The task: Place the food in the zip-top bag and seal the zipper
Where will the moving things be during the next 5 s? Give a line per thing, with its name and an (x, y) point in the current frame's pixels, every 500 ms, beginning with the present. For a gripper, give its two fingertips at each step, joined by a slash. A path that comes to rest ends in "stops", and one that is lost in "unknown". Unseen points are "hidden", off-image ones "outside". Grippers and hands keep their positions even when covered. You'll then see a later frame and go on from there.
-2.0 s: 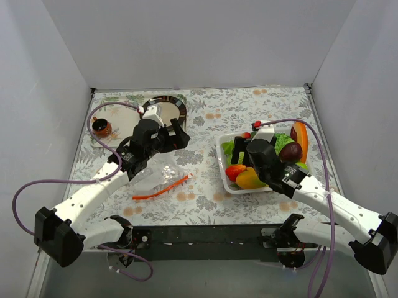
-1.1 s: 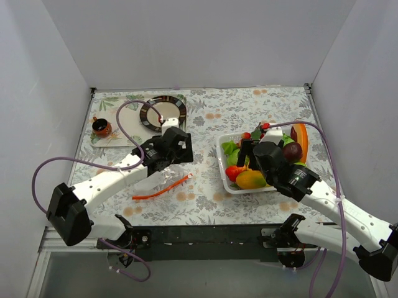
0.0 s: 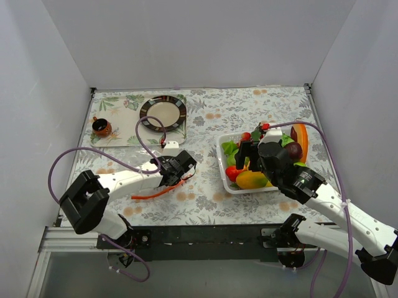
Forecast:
clear zip-top bag with orange zipper: (153, 174) (153, 174) (151, 173) (149, 171) (150, 173) (152, 176) (152, 176) (152, 176) (155, 168) (170, 125) (172, 129)
robot's left gripper: (166, 175)/(168, 175) (164, 167)/(186, 167) (151, 185)/(174, 184) (167, 182)/(170, 181) (174, 167)/(176, 167) (151, 148)/(161, 143) (149, 149)/(161, 143) (149, 149)/(162, 144) (151, 151)/(164, 146) (171, 153)/(188, 156) (167, 151)/(184, 155)
robot's right gripper: (236, 155)/(258, 153) (228, 161)/(249, 157) (232, 165)/(252, 160) (232, 165)/(252, 161) (218, 172)/(236, 166) (182, 172)/(195, 164) (177, 181)/(190, 172) (173, 179)/(185, 171) (184, 161)/(184, 161) (193, 130)/(193, 130) (197, 134)/(197, 134)

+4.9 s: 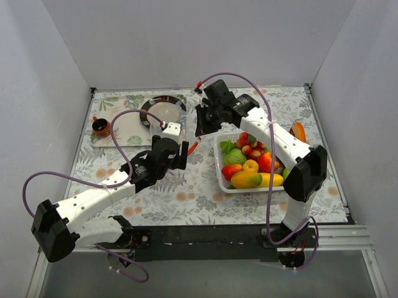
clear zip-top bag with orange zipper: (172, 129) (174, 130) (180, 129) (187, 128) (188, 131) (183, 139) (180, 149) (170, 132) (176, 115) (186, 104) (188, 96)
robot's left gripper: (167, 151)/(184, 155) (173, 153)/(191, 158) (175, 154)/(191, 158) (177, 151)/(187, 153) (179, 147)/(188, 148) (185, 142)/(187, 142) (179, 150)/(181, 149) (165, 131)/(166, 130) (173, 108)/(173, 107) (182, 101)/(182, 100) (183, 95)/(183, 95)
robot's right gripper: (196, 134)/(196, 134) (196, 131)/(196, 131) (196, 130)/(196, 130) (197, 130)/(197, 130) (196, 132)/(196, 132) (192, 125)/(204, 123) (199, 122)/(218, 116) (206, 142)/(220, 137) (216, 132)/(228, 128) (227, 121)/(234, 126) (226, 115)/(231, 123)

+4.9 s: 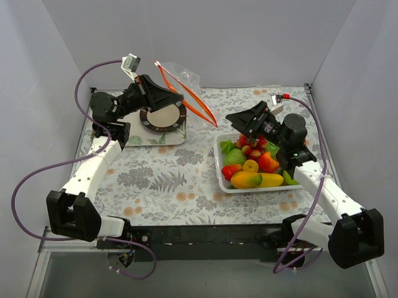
clear zip-top bag with orange zipper: (188, 96) (187, 97) (188, 99) (191, 98) (188, 98) (163, 121) (149, 141) (149, 148) (150, 150) (156, 154) (161, 157)
robot's left gripper: (183, 95)/(182, 95) (183, 95)/(183, 95) (184, 96)/(184, 96) (184, 101)/(184, 101) (185, 102)/(185, 102) (161, 106)/(161, 105) (153, 139)/(154, 139) (159, 145)/(160, 144) (161, 144)/(162, 144) (154, 148)/(155, 148) (160, 146)/(161, 146)
robot's right gripper: (227, 115)/(233, 123) (215, 118)/(219, 129) (210, 113)/(211, 128) (217, 114)/(217, 114) (231, 106)/(233, 113) (212, 108)/(226, 111) (168, 140)/(179, 134) (166, 147)/(175, 141) (165, 149)/(169, 147) (187, 144)/(187, 144) (191, 146)/(191, 146)

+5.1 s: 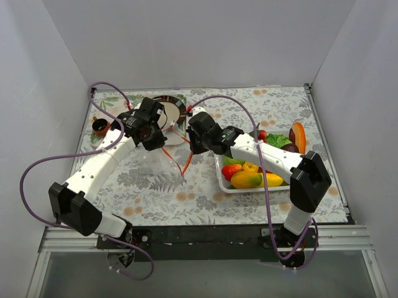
clear zip-top bag with orange zipper: (160, 156) (153, 158) (158, 160) (159, 160) (160, 161) (160, 161) (160, 161) (161, 162) (169, 162) (177, 164) (183, 160)
yellow-green mango: (247, 179) (247, 179) (247, 179) (247, 179) (247, 179) (247, 179) (245, 179) (243, 176) (224, 153) (201, 144) (198, 146)
robot's left gripper: (160, 146)/(161, 145) (162, 148)/(163, 148) (170, 148)/(171, 147) (172, 150)/(174, 150) (172, 151)/(173, 151) (172, 152)/(173, 152) (172, 152)/(173, 152) (171, 153)/(173, 153) (179, 152)/(180, 152) (186, 152)/(187, 152) (191, 147)/(192, 146)
robot's right gripper: (192, 147)/(192, 147) (190, 147)/(205, 142) (232, 155)/(250, 157) (249, 173)/(265, 187) (247, 174)/(260, 191) (247, 170)/(257, 188) (249, 172)/(255, 184) (250, 172)/(254, 179) (233, 147)/(240, 153) (201, 139)/(210, 140) (197, 141)/(206, 141)

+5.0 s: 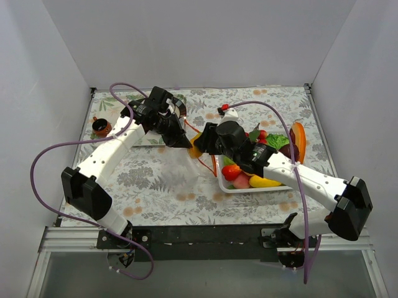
clear zip-top bag with orange zipper: (183, 160) (181, 160) (182, 160) (182, 154) (176, 142) (171, 151) (168, 154) (169, 161) (170, 159) (172, 157) (172, 157)
yellow-green mango: (198, 146) (195, 156) (197, 156) (195, 151) (179, 146) (166, 167) (156, 169) (159, 170) stops
robot's left gripper: (191, 147)/(192, 146) (190, 146)/(191, 145) (192, 145)/(194, 144) (186, 143)/(188, 142) (167, 141)/(168, 140) (167, 138)/(168, 137) (164, 139)/(165, 138) (171, 153)/(172, 152) (177, 147)/(178, 147) stops
robot's right gripper: (196, 141)/(206, 141) (196, 138)/(216, 137) (214, 139)/(230, 138) (212, 146)/(212, 146) (194, 129)/(194, 129) (199, 125)/(199, 125) (193, 145)/(193, 145) (200, 150)/(212, 148) (259, 137)/(281, 141) (290, 139)/(310, 151) (282, 144)/(301, 156)

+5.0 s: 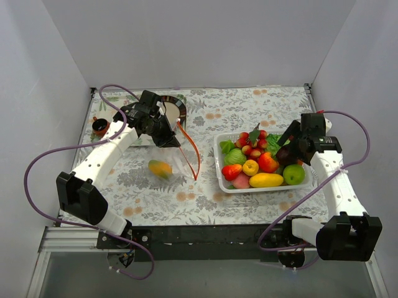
clear zip-top bag with orange zipper: (172, 157) (172, 157) (172, 157) (173, 157) (176, 158) (180, 159) (180, 160) stops
yellow-green mango: (160, 169) (160, 169) (160, 169) (161, 169) (167, 171) (173, 173) (171, 175) (169, 176) stops
dark purple fruit: (288, 155) (280, 148) (271, 141) (226, 135) (210, 140) (196, 145) (189, 163) (187, 169) stops
red-orange bell pepper: (268, 162) (268, 162) (268, 162) (268, 162) (268, 162) (268, 162) (268, 162) (268, 162) (268, 162) (269, 161) (274, 155)
robot's right gripper: (282, 145)/(300, 157) (283, 149)/(297, 158) (283, 135)/(299, 144) (221, 134)/(237, 133) (187, 145)/(199, 140) (185, 147)/(200, 142) (188, 144)/(206, 138) (236, 140)/(259, 138) (264, 158)/(285, 161) (261, 158)/(279, 161) (268, 145)/(285, 148)

